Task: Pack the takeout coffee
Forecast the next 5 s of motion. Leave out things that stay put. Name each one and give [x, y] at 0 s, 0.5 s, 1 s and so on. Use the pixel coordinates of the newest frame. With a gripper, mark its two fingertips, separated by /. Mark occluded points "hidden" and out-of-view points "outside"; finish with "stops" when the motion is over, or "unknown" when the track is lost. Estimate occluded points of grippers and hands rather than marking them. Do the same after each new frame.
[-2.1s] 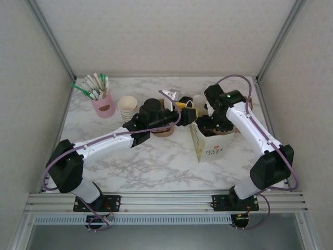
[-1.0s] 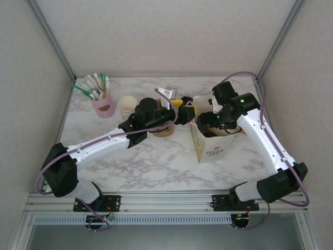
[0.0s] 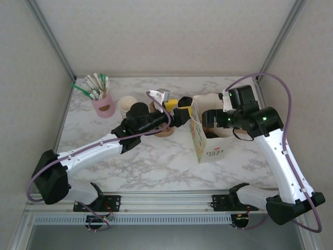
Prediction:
robot's left gripper: [177, 101]/[190, 108] [175, 101]/[188, 108] [175, 104]/[188, 111] [179, 107]/[191, 116] [179, 106]/[192, 115] [175, 94]/[190, 103] [143, 89]/[160, 91] [136, 98]/[153, 97] [114, 86]/[132, 81] [65, 86]/[81, 75] [65, 89]/[76, 80]
robot's right gripper: [206, 119]/[225, 118] [207, 121]/[227, 120] [210, 128]/[229, 125] [213, 130]/[231, 128] [212, 131]/[231, 128] [220, 119]/[243, 118] [246, 109]/[270, 117] [245, 124]/[263, 137] [242, 122]/[257, 136] [240, 124]/[253, 138] [238, 122]/[251, 136]

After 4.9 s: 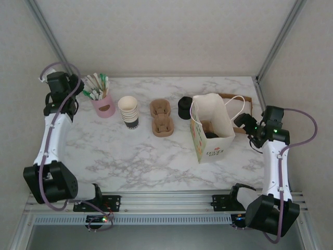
green straw: [87, 93] [87, 93] [88, 93] [91, 87] [91, 76] [114, 64] [147, 69] [183, 86] [199, 102] [199, 111] [200, 117]
robot's left gripper: [62, 89]/[74, 79] [68, 83]/[76, 77] [74, 84]/[78, 81] [75, 74]/[76, 73] [67, 59]/[68, 58] [78, 44]/[80, 43] [153, 52]/[155, 52] [194, 64]/[196, 65] [205, 78]/[207, 79] [208, 88]/[210, 89] [209, 97]/[210, 98]

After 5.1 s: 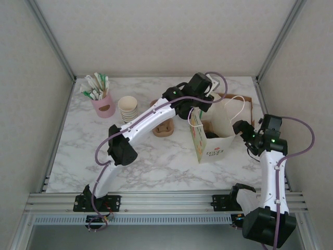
printed paper bag: [211, 128] [211, 128] [211, 127] [210, 127] [210, 127] [210, 127] [210, 127] [208, 127] [206, 127] [203, 128] [201, 128]
green straw: [200, 118] [201, 119] hidden hidden hidden hidden hidden hidden hidden [192, 134] [191, 133]
coffee cup with black lid: [211, 137] [211, 137] [212, 136] [211, 135] [211, 135] [211, 135] [211, 136] [208, 136] [205, 137] [199, 138] [198, 139]
brown pulp cup carrier: [208, 135] [208, 135] [208, 134] [207, 133] [207, 133] [207, 133] [207, 133] [205, 134] [203, 135] [198, 136] [197, 136]
robot's left gripper: [209, 98]/[211, 99] [207, 100]/[212, 103] [207, 98]/[217, 105] [207, 93]/[223, 103] [209, 85]/[226, 96] [205, 75]/[224, 86] [188, 80]/[206, 88] [161, 90]/[178, 93] [158, 99]/[174, 101] [157, 98]/[173, 100] [153, 96]/[170, 97]
robot's right gripper: [235, 128]/[248, 143] [235, 129]/[248, 143] [235, 130]/[247, 144] [235, 129]/[247, 143] [235, 129]/[247, 143] [235, 129]/[247, 144] [234, 131]/[246, 145] [230, 135]/[242, 149] [223, 139]/[235, 153] [215, 143]/[226, 156] [218, 142]/[230, 155]

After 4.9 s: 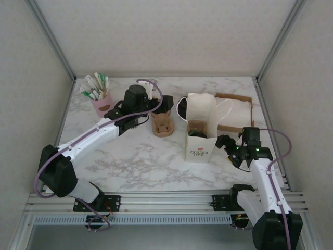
robot's left gripper: [155, 97]/[171, 98] [156, 79]/[172, 79] [170, 77]/[184, 76] [174, 80]/[187, 79] [174, 82]/[187, 81] [174, 84]/[187, 84] [174, 85]/[187, 84] stops
robot's right gripper: [216, 144]/[227, 157] [230, 127]/[244, 141] [229, 108]/[242, 115] [227, 106]/[236, 110] [225, 112]/[235, 115] [225, 115]/[234, 118] [227, 115]/[233, 117] [229, 112]/[233, 114] [228, 112]/[234, 114] [227, 111]/[236, 114] [226, 113]/[234, 116]

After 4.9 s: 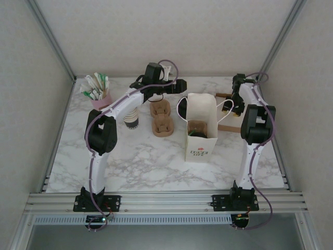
white napkin: [234, 114] [234, 114] [234, 112] [235, 110] [236, 107] [239, 99] [243, 86] [243, 70] [217, 65] [201, 78] [198, 96]
robot's left gripper: [173, 87]/[186, 86] [173, 87]/[186, 86] [173, 86]/[186, 86] [173, 86]/[186, 86] [172, 84]/[185, 84] [168, 83]/[182, 83] [161, 76]/[176, 77] [163, 68]/[179, 75] [171, 68]/[184, 75] [171, 67]/[185, 68] [162, 68]/[180, 69]
robot's right gripper: [226, 112]/[234, 115] [227, 114]/[231, 116] [230, 112]/[231, 113] [231, 110]/[232, 110] [232, 108]/[232, 108] [238, 99]/[238, 99] [245, 88]/[245, 88] [244, 74]/[244, 74] [221, 72]/[221, 72] [206, 83]/[206, 83] [205, 99]/[205, 99]

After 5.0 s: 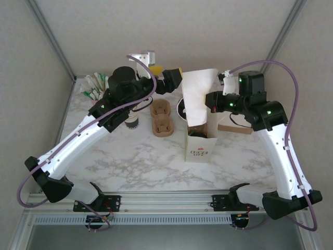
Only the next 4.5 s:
white napkin: [198, 96] [202, 106] [204, 114] [202, 116] [200, 119] stops
robot's left gripper: [162, 67]/[180, 69] [159, 84]/[177, 86] [160, 87]/[177, 88] [159, 88]/[177, 89] [158, 88]/[176, 89] [157, 90]/[175, 91] [157, 92]/[174, 93] [154, 90]/[170, 92] [144, 87]/[159, 91] [134, 91]/[149, 97]
robot's right gripper: [205, 99]/[205, 99] [209, 107]/[209, 107] [212, 116]/[212, 116] [204, 119]/[204, 119] [203, 122]/[203, 122] [201, 124]/[201, 124] [199, 124]/[202, 123] [197, 119]/[208, 117] [202, 108]/[222, 107] [211, 111]/[233, 109]

